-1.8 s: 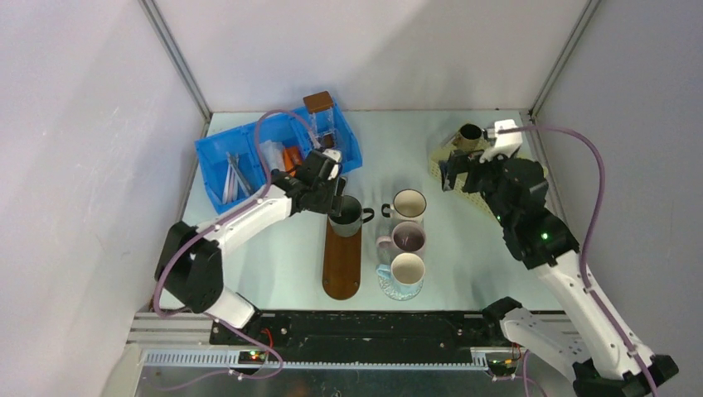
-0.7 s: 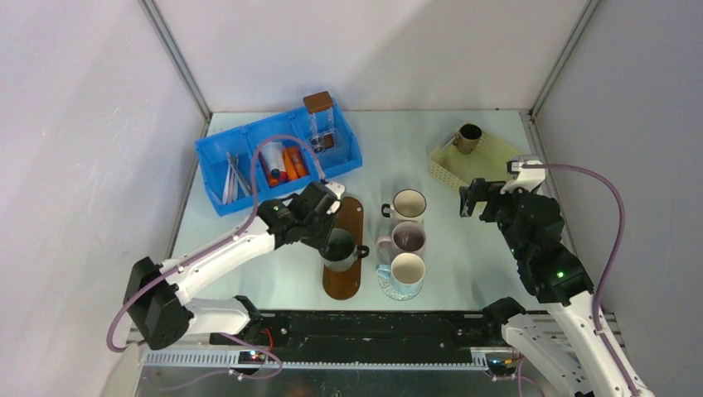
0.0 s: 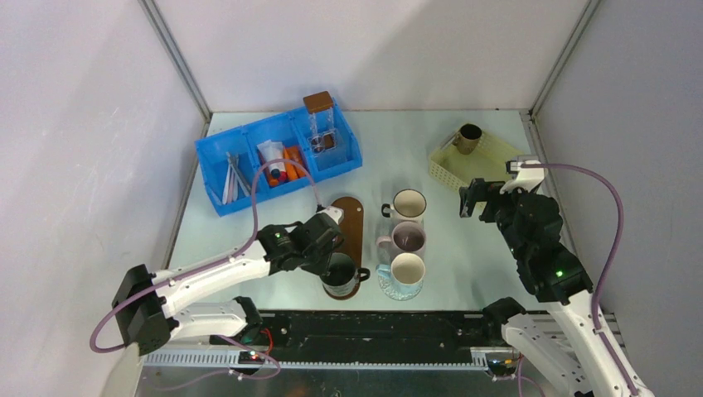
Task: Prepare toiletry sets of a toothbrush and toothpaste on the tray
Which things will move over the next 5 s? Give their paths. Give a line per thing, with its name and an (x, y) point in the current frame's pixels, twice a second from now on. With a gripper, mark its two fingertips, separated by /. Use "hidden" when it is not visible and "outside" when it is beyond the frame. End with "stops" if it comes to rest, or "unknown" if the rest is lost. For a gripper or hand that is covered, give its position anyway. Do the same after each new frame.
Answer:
robot's left gripper: (326, 266)/(327, 267) (329, 268)/(329, 268) (325, 268)/(330, 270) (315, 248)/(344, 257) (302, 185)/(336, 184) (321, 142)/(349, 139) (332, 141)/(343, 140) (333, 146)/(344, 144) (331, 138)/(347, 135) (335, 136)/(351, 132) (330, 152)/(346, 152)
robot's right gripper: (462, 187)/(500, 185) (460, 191)/(498, 189) (460, 192)/(497, 190) (461, 192)/(498, 190) (465, 191)/(503, 190) (465, 195)/(503, 194) (466, 196)/(505, 195) (466, 199)/(504, 197) stops

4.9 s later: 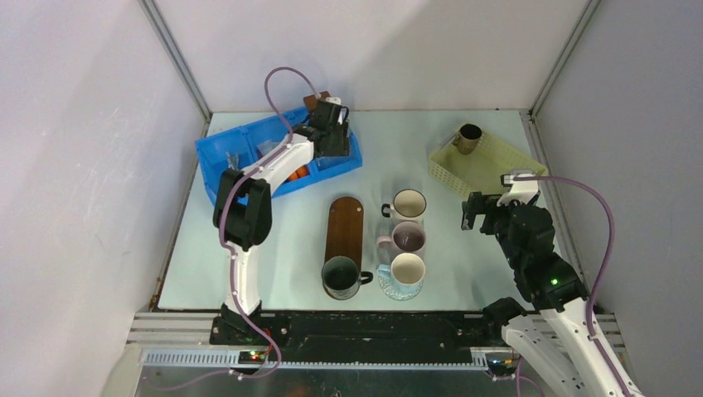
clear plastic toothbrush holder: (332, 151) (332, 151) (337, 151) (342, 150) (347, 149) hidden (345, 186) (339, 184) (344, 182) (350, 183) (355, 186)
robot's left gripper: (331, 152)/(347, 151) (336, 144)/(348, 149) (339, 159)/(346, 164) (340, 157)/(340, 158) (350, 149)/(350, 149) (354, 185)/(354, 185) (349, 204)/(349, 204) (342, 201)/(342, 201) (350, 199)/(350, 199) (354, 200)/(354, 200) (356, 203)/(356, 203)
robot's right gripper: (465, 202)/(502, 200) (465, 202)/(502, 200) (465, 202)/(502, 200) (465, 202)/(502, 200) (453, 200)/(489, 195) (425, 193)/(453, 183) (403, 184)/(426, 172) (391, 174)/(412, 157) (366, 177)/(378, 160) (359, 179)/(367, 160) (349, 179)/(355, 157)

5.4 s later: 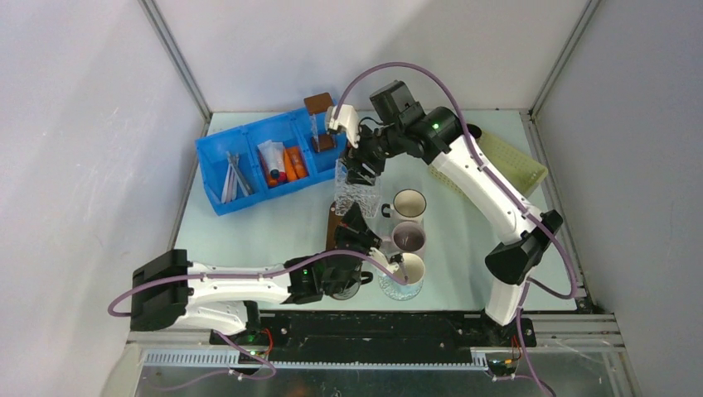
clear plastic toothbrush holder: (357, 189) (358, 191) (361, 182) (373, 161) (388, 153) (380, 162) (374, 164) (366, 160) (356, 176) (347, 194) (346, 212)
robot's left gripper: (357, 205)/(357, 205) (357, 206)/(357, 206) (357, 197)/(354, 211) (330, 188)/(342, 211) (302, 163)/(340, 178) (331, 156)/(359, 159) (355, 160)/(370, 160) (361, 159)/(361, 159) (336, 166)/(336, 166) (339, 192)/(339, 192) (339, 204)/(340, 204)
robot's right gripper: (347, 182)/(351, 162) (347, 187)/(347, 177) (348, 177)/(348, 176) (374, 140)/(375, 139) (402, 136)/(403, 136) (394, 145)/(395, 145) (384, 148)/(385, 148) (376, 147)/(378, 148) (380, 151)/(407, 153) (409, 172)/(438, 166) (421, 182)/(449, 178)

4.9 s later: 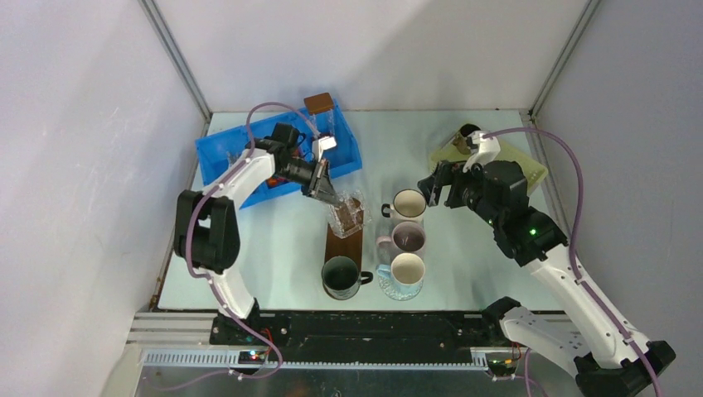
clear plastic toothbrush holder: (347, 213) (341, 209) (341, 208) (341, 210) (342, 215) (344, 220) (347, 234) (345, 238) stops
robot's left gripper: (340, 204)/(340, 204) (325, 198)/(335, 199) (299, 188)/(324, 186) (309, 201)/(330, 192) (318, 207)/(325, 204) (322, 207)/(324, 207) (333, 220)/(335, 220) (329, 226)/(331, 226) (326, 228)/(330, 229) (320, 231)/(335, 231) (296, 209)/(329, 206)
robot's right gripper: (420, 182)/(449, 178) (419, 185)/(447, 180) (422, 185)/(450, 180) (439, 189)/(469, 183) (448, 195)/(480, 189) (450, 195)/(483, 190) (449, 196)/(482, 190) (448, 197)/(480, 191) (446, 197)/(478, 191) (446, 196)/(478, 190) (452, 176)/(482, 179)

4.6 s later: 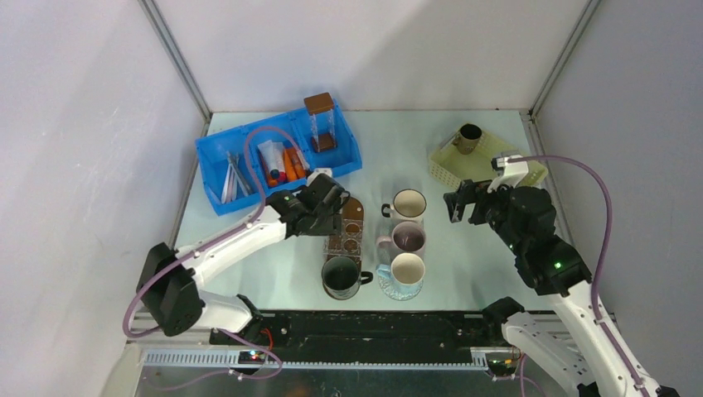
small brown cup: (468, 138) (468, 138) (468, 138) (468, 138) (469, 139) (466, 139) (439, 133) (388, 158) (364, 180) (359, 182) (352, 183)
robot's left gripper: (315, 229)/(338, 229) (281, 200)/(314, 196) (254, 189)/(289, 187) (248, 188)/(283, 185) (247, 187)/(282, 185) (252, 186)/(287, 185) (270, 180)/(303, 184) (296, 167)/(328, 173) (329, 173)/(354, 177) (344, 179)/(354, 180) (343, 183)/(343, 183)
robot's right gripper: (446, 194)/(478, 188) (458, 169)/(487, 177) (469, 141)/(490, 154) (473, 124)/(487, 135) (478, 140)/(479, 141) (486, 135)/(486, 135) (449, 124)/(450, 124) (391, 146)/(392, 145) (366, 166)/(366, 166) (360, 171)/(360, 170) (353, 173)/(361, 161)

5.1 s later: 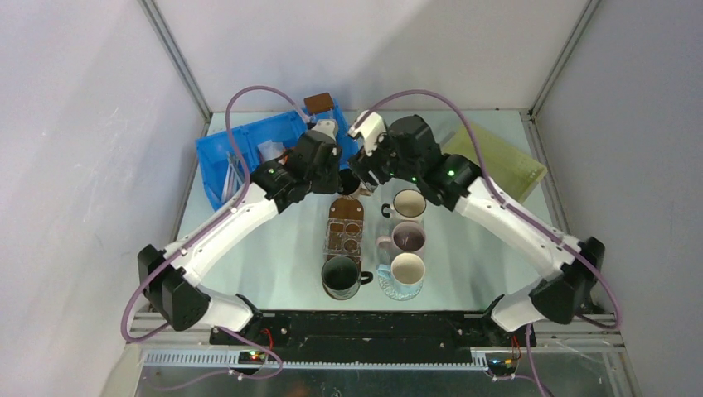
small brown cup: (350, 183) (349, 187) (348, 191) (348, 196) (347, 200) stops
robot's left gripper: (339, 181)/(339, 181) (335, 181)/(335, 181) (335, 192)/(335, 192) (337, 198)/(337, 198) (337, 200)/(337, 200) (335, 202)/(336, 202) (324, 203)/(338, 202) (309, 172)/(338, 167) (289, 112)/(319, 101) (292, 108)/(316, 93) (303, 106)/(325, 92)
robot's right gripper: (355, 172)/(372, 149) (425, 166)/(462, 151) (477, 184)/(518, 182) (477, 187)/(518, 184) (475, 188)/(516, 185) (475, 188)/(516, 185) (474, 188)/(515, 185) (474, 188)/(515, 185) (472, 188)/(513, 184) stops

